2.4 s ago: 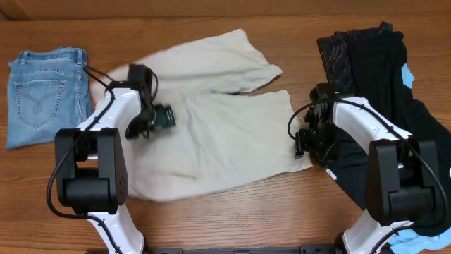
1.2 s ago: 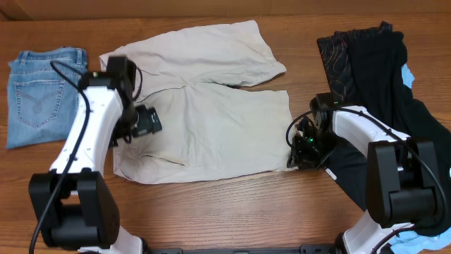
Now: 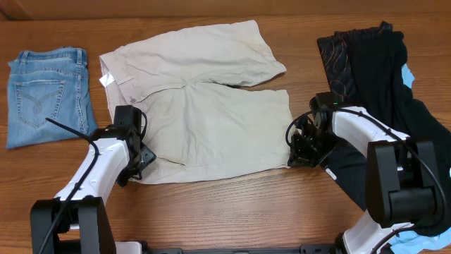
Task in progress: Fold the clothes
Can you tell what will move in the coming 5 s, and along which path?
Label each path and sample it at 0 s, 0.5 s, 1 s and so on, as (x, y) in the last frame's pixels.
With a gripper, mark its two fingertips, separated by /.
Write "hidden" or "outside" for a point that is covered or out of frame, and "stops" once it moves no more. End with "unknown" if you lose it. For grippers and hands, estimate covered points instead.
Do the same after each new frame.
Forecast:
beige shorts: (199, 104) (196, 106) (197, 113) (204, 127) (209, 113) (204, 110) (203, 109) (208, 104) (216, 99) (222, 94) (220, 87)
robot's left gripper: (125, 178)/(143, 162) (129, 188)/(130, 188) (122, 177)/(123, 176) (141, 198)/(141, 198) (125, 159)/(126, 158) (126, 147)/(127, 146) (121, 149)/(121, 148) (109, 105)/(109, 105) (81, 83)/(81, 83) (100, 20)/(100, 20) outside
robot's right gripper: (289, 165)/(291, 166) (290, 166)/(290, 166) (319, 132)/(319, 132) (350, 121)/(351, 121) (304, 65)/(304, 65) (285, 47)/(285, 47) (274, 49)/(274, 49) (317, 39)/(317, 39) (426, 60)/(426, 60) (373, 13)/(373, 13) outside

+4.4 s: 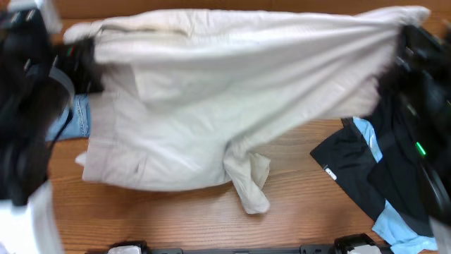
beige shorts: (222, 95) (220, 89) (219, 82) (218, 96) (218, 112) (216, 127) (214, 138) stops
robot's left gripper: (90, 40)/(90, 40) outside (131, 55)/(132, 55) (142, 110)/(142, 110) (146, 161)/(146, 161) (127, 181)/(129, 180) (79, 169)/(107, 151) (113, 125)/(124, 117) (123, 120)/(139, 110) (125, 111)/(142, 100) (132, 92)/(136, 90)
robot's right gripper: (397, 23)/(397, 23) outside (351, 50)/(351, 50) (327, 121)/(327, 121) (328, 156)/(328, 156) (319, 172)/(319, 172) (333, 142)/(347, 148) (290, 99)/(303, 101) (250, 94)/(261, 93) (237, 98)/(249, 96) (239, 95)/(244, 94)

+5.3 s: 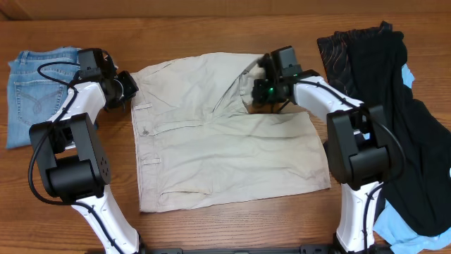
beige shorts: (218, 135) (225, 131) (216, 122) (213, 119) stops
robot's left gripper: (134, 89)/(135, 89) (135, 85)/(136, 84) (127, 62)/(129, 60) (110, 97)/(136, 80) (109, 121)/(146, 109) (110, 166)/(147, 150) (117, 189)/(144, 165) (123, 185)/(148, 162) (119, 192)/(138, 166) (128, 187)/(133, 179) (130, 183)/(130, 183)
robot's right gripper: (256, 94)/(256, 94) (314, 77)/(315, 77) (315, 96)/(320, 97) (316, 110)/(326, 112) (315, 115)/(345, 124) (320, 132)/(350, 146) (296, 173)/(313, 182) (294, 172)/(311, 181) (294, 170)/(310, 179) (294, 170)/(310, 179) (299, 170)/(315, 178)

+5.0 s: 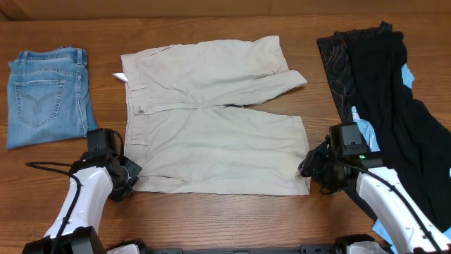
beige shorts: (212, 119) (212, 119) (212, 122) (210, 123) (208, 118) (211, 121) (223, 119) (215, 119) (218, 115) stops
robot's left gripper: (130, 183)/(130, 183) (129, 184)/(130, 183) (130, 184)/(130, 183) (126, 189)/(126, 189) (123, 187)/(123, 187) (119, 185)/(119, 185) (112, 176)/(113, 176) (111, 146)/(111, 146) (113, 129)/(113, 129) (113, 128)/(113, 127) (93, 142)/(112, 114)
robot's right gripper: (299, 169)/(315, 178) (302, 180)/(308, 183) (301, 186)/(301, 186) (312, 166)/(313, 166) (327, 128)/(327, 128) (345, 128)/(346, 128) (349, 95)/(349, 95) (312, 62)/(313, 62) (292, 48)/(292, 48) (283, 43)/(283, 43) (283, 39)/(289, 39)

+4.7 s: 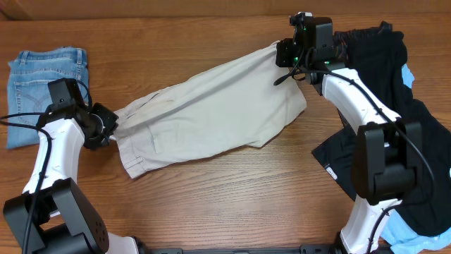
beige shorts: (217, 113) (214, 114) (214, 114) (213, 114) (212, 113) (211, 113) (212, 115) (217, 125) (221, 129) stops
robot's left gripper: (111, 130)/(113, 126) (99, 144)/(118, 116) (78, 107)/(87, 97) (124, 120)/(131, 116) (128, 133)/(140, 125) (127, 137)/(141, 127) (126, 138)/(140, 129) (123, 138)/(140, 129) (113, 119)/(132, 109) (118, 134)/(140, 122) (118, 134)/(141, 122)
robot's right gripper: (280, 46)/(280, 46) (286, 38)/(299, 38) (288, 73)/(299, 74) (292, 100)/(305, 102) (286, 106)/(303, 110) (285, 97)/(286, 97) (294, 106)/(294, 106) (304, 130)/(304, 130) (306, 141)/(312, 144) (308, 112)/(322, 116) (296, 87)/(312, 88)

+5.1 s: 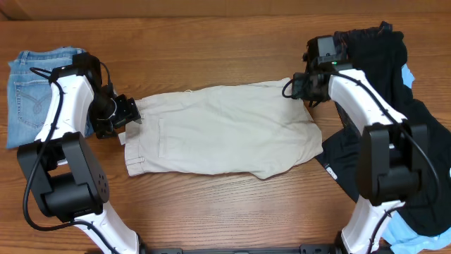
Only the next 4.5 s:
beige shorts: (222, 130) (222, 130) (223, 128) (228, 121) (230, 118) (230, 119) (230, 119) (213, 111) (190, 102) (168, 94)
robot's left gripper: (118, 134)/(141, 122) (118, 134)/(141, 121) (118, 134)/(141, 121) (118, 133)/(141, 121) (118, 133)/(141, 121) (115, 137)/(144, 122) (130, 144)/(155, 130) (148, 137)/(154, 133) (115, 133)/(116, 132) (107, 80)/(109, 79)
robot's right gripper: (294, 92)/(309, 93) (290, 90)/(304, 91) (291, 94)/(292, 94) (294, 48)/(294, 48) (287, 66)/(293, 66) (293, 65)/(315, 64) (296, 77)/(318, 77) (297, 79)/(318, 79) (297, 81)/(318, 81) (296, 82)/(315, 83)

